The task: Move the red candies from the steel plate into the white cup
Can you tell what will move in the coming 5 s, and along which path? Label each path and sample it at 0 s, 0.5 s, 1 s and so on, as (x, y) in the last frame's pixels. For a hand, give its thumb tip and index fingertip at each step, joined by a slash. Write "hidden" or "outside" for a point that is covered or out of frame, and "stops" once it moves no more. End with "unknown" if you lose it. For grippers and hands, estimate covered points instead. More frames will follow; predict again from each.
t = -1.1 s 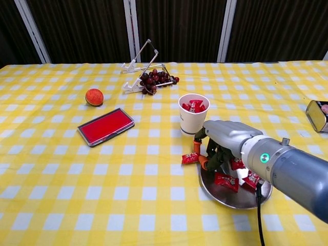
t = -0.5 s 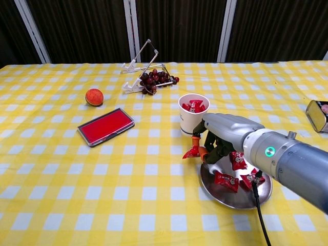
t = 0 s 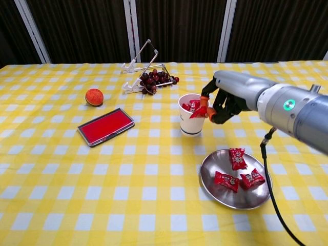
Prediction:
red wrapped candy: (199, 113) (205, 91) (199, 108) (196, 110) stops
red wrapped candy: (253, 179) (253, 179) (253, 179) (253, 179) (253, 179) (253, 179) (253, 179) (253, 179) (253, 179) (254, 179) (250, 167)
red wrapped candy: (238, 159) (238, 159) (238, 159) (238, 159) (238, 159) (238, 159) (238, 159) (238, 159) (236, 159) (237, 164) (238, 168)
robot hand with orange fingertips: (208, 110)/(203, 108) (213, 88)/(209, 87) (207, 104)/(202, 103) (201, 101)/(193, 73) (221, 115)/(210, 94) (244, 168)/(233, 153) (248, 178)/(238, 164) (250, 183)/(240, 167) (252, 186)/(243, 171) (253, 185)/(248, 173) (247, 172)/(245, 161)

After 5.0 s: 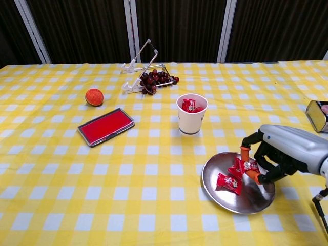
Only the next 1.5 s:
red wrapped candy: (250, 167) (227, 104) (207, 97) (198, 101)
robot hand with orange fingertips: (247, 172)/(245, 161) (224, 109)/(223, 98) (205, 100)/(204, 93) (200, 102)/(194, 95)

